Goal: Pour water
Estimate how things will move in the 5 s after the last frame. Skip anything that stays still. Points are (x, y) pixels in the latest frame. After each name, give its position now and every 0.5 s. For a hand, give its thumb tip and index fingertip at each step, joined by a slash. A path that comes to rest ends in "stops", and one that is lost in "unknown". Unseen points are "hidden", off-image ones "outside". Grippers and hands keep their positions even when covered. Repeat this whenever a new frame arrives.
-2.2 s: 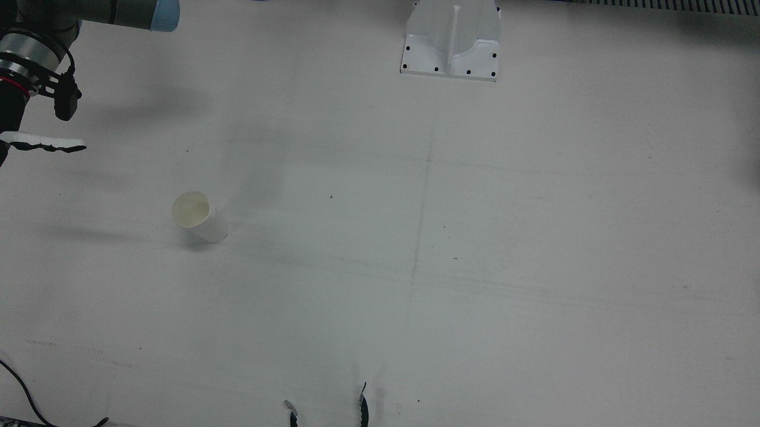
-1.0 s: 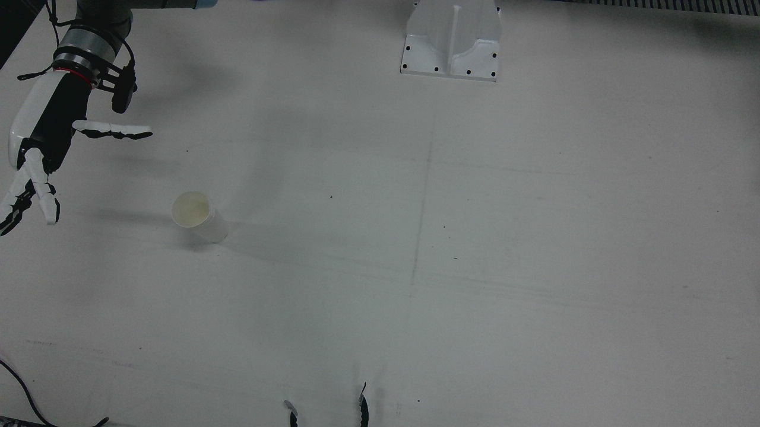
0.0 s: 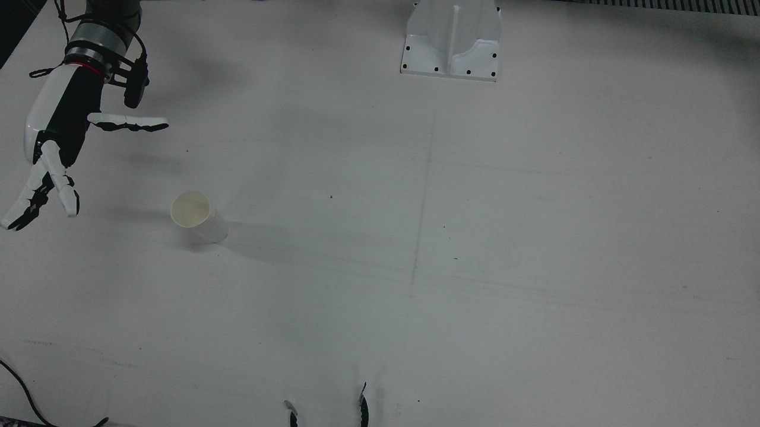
left robot hand: (167, 123)/(74, 216) (172, 122)/(80, 215) (176, 121)/(86, 214) (175, 122)/(86, 215) (180, 128)/(96, 220) (189, 140)/(110, 228) (196, 152)/(121, 237) (203, 164)/(133, 245) (217, 173)/(151, 252) (233, 181)/(173, 257) (247, 189)/(193, 260)

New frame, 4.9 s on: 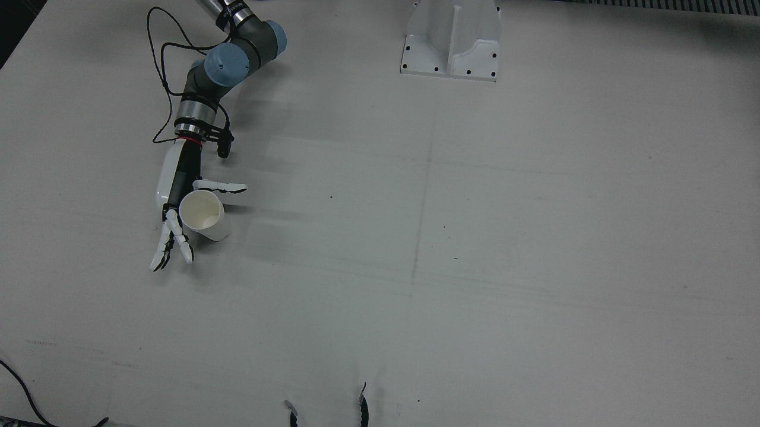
white paper cup: (205, 216) (206, 214) (206, 213) (193, 211) (166, 208) (195, 188) (231, 166) (267, 145) (348, 142) (353, 145) (234, 187)
beige cup with dark interior: hidden hidden hidden hidden (745, 348) (649, 299) (539, 244) (430, 188) (414, 181) (415, 185) (519, 260)
left robot hand: (247, 187)/(191, 262) (245, 198)/(201, 250) (243, 208)/(210, 239) (228, 215)/(202, 233) (198, 218)/(175, 234) (220, 197)/(203, 220) (249, 172)/(239, 204) (277, 147)/(274, 188) (359, 141)/(369, 180) (362, 141)/(373, 185) (260, 185)/(248, 222)
right robot hand: outside outside outside outside (709, 329)/(724, 370) (629, 280)/(627, 317) (538, 224)/(517, 256) (447, 168)/(406, 195) (433, 161)/(391, 190) (435, 165)/(391, 192) (514, 234)/(491, 270)

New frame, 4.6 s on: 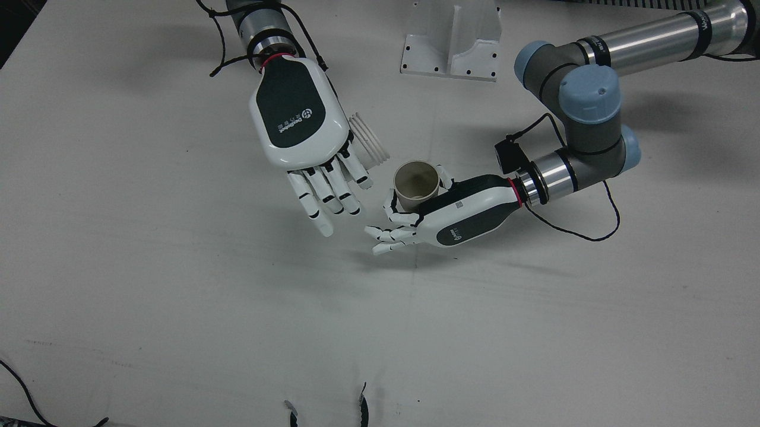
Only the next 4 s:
white paper cup: (349, 146) (213, 194) (149, 216) (129, 222) (116, 229) (114, 237) (112, 245) (115, 248) (120, 250)
beige cup with dark interior: (416, 186) (539, 274) hidden hidden hidden hidden hidden hidden hidden
left robot hand: (359, 141)/(369, 186) (241, 194)/(225, 229) (184, 220)/(159, 248) (164, 231)/(141, 254) (150, 241)/(127, 260) (146, 248)/(125, 267) (142, 256)/(122, 275) (155, 246)/(127, 275) (172, 232)/(134, 274)
right robot hand: (436, 166)/(391, 192) (529, 247)/(510, 285) outside outside outside outside outside outside outside

